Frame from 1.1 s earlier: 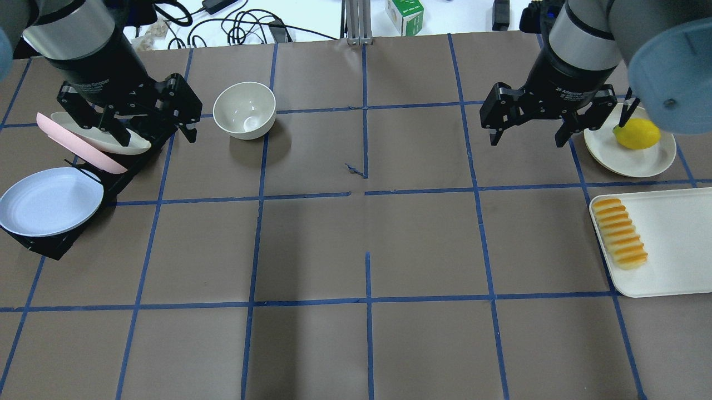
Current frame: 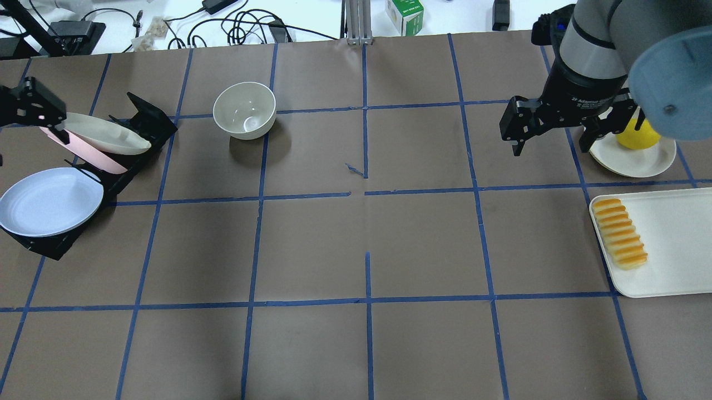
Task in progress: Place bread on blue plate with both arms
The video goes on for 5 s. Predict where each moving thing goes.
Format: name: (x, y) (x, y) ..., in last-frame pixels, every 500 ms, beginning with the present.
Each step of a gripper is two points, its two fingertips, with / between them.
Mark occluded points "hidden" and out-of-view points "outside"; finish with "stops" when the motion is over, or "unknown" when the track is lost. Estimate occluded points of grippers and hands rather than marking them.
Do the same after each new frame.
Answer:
blue plate: (50, 201) (50, 201) (50, 201) (50, 201) (50, 201) (51, 202) (50, 206) (42, 212) (50, 227) (137, 223) (221, 217)
ridged golden bread: (620, 232) (620, 232) (620, 232) (620, 232) (620, 232) (620, 232) (620, 232) (620, 232) (620, 233) (629, 223) (608, 201)
robot's left gripper: outside/(46, 153) outside/(4, 188) outside/(18, 199) outside/(22, 209) outside/(25, 214) (10, 225)/(11, 225) (6, 223)/(6, 223) outside outside (90, 239)/(90, 239) (208, 202)/(208, 202)
robot's right gripper: (521, 147)/(583, 144) (507, 146)/(563, 144) (512, 124)/(564, 122) (612, 122)/(664, 119) (620, 167)/(665, 165) (612, 208)/(655, 205) (602, 233)/(643, 231) (608, 232)/(650, 231) (611, 234)/(638, 233) (626, 228)/(631, 227) (639, 203)/(644, 203)

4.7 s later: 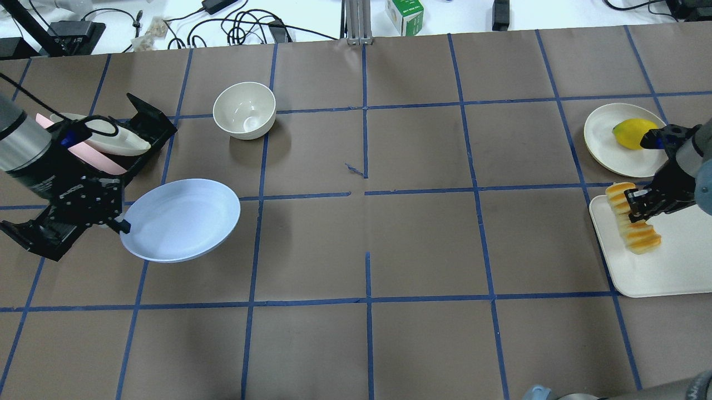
blue plate: (180, 220) (246, 216) (312, 212) (362, 210) stops
ridged golden bread: (633, 218) (593, 190) (553, 163) (507, 148) (444, 172) (396, 195) (371, 210) stops
robot's left gripper: (130, 230)/(130, 230) (251, 195)/(251, 195) (307, 209)/(307, 209) (321, 220)/(321, 220) (307, 202)/(330, 193) (255, 173)/(299, 164) (197, 156)/(248, 154) (160, 131)/(216, 132) (151, 137)/(209, 136) stops
robot's right gripper: (633, 219)/(637, 219) (632, 186)/(636, 186) (580, 145)/(584, 145) (507, 144)/(511, 144) (442, 169)/(446, 169) (393, 186)/(396, 187) (368, 203)/(371, 203) (350, 208)/(372, 210) (355, 176)/(399, 180) (419, 152)/(468, 152) (471, 133)/(526, 129)

